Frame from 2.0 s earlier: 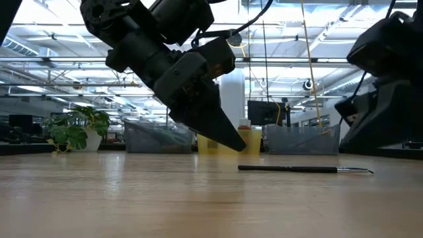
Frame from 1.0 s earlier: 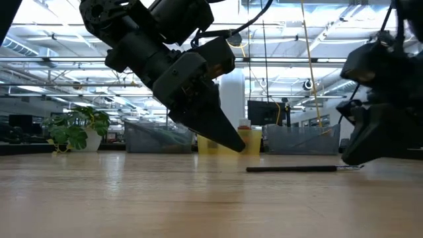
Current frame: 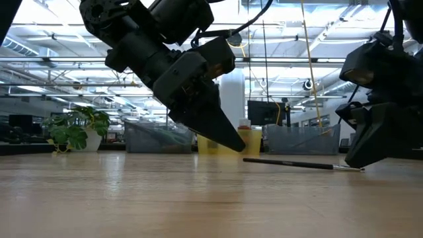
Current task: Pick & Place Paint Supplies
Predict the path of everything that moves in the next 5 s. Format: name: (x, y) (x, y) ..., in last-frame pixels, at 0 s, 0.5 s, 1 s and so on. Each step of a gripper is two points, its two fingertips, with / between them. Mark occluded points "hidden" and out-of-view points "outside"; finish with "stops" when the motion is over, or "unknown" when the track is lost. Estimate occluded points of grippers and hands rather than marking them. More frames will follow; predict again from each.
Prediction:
thin black paintbrush: (303, 165) (304, 164) (304, 164) (303, 164) (299, 155) (280, 109) (260, 63) (257, 57) (257, 61) (258, 65) (258, 67)
robot's left gripper: (243, 146)/(243, 145) (246, 136)/(251, 136) (249, 141)/(252, 145) (258, 166)/(261, 171) (250, 182)/(250, 182) (251, 132)/(251, 132) (227, 65)/(226, 64) (224, 72)/(224, 71) (222, 79)/(222, 78) (222, 78)/(222, 78) (222, 73)/(221, 72)
robot's right gripper: (348, 172)/(348, 172) (351, 178)/(351, 178) (353, 179)/(353, 179) (353, 179)/(353, 179) (351, 179)/(351, 179) (342, 136)/(342, 136) (320, 101)/(319, 102) (284, 53)/(278, 68) (273, 57)/(270, 65) (273, 62)/(271, 65) (273, 70)/(273, 70)

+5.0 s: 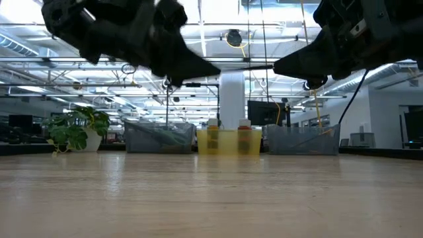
thin black paintbrush: (258, 67) (258, 63) (288, 102) (304, 118) (293, 150) stops
robot's left gripper: (222, 73)/(221, 72) (202, 19)/(201, 14) (200, 33)/(199, 28) (201, 34)/(200, 30) (192, 38)/(191, 34) (125, 27)/(122, 24) (101, 55)/(98, 53) (97, 61)/(94, 59) (97, 66)/(94, 64) (99, 57)/(96, 55) (101, 68)/(97, 67)
robot's right gripper: (273, 70)/(273, 70) (276, 68)/(275, 68) (290, 96)/(290, 96) (308, 114)/(310, 114) (304, 105)/(309, 108) (301, 78)/(300, 86) (303, 79)/(302, 86) (310, 75)/(307, 81) (327, 69)/(324, 74) (328, 72)/(324, 76) (327, 82)/(323, 85)

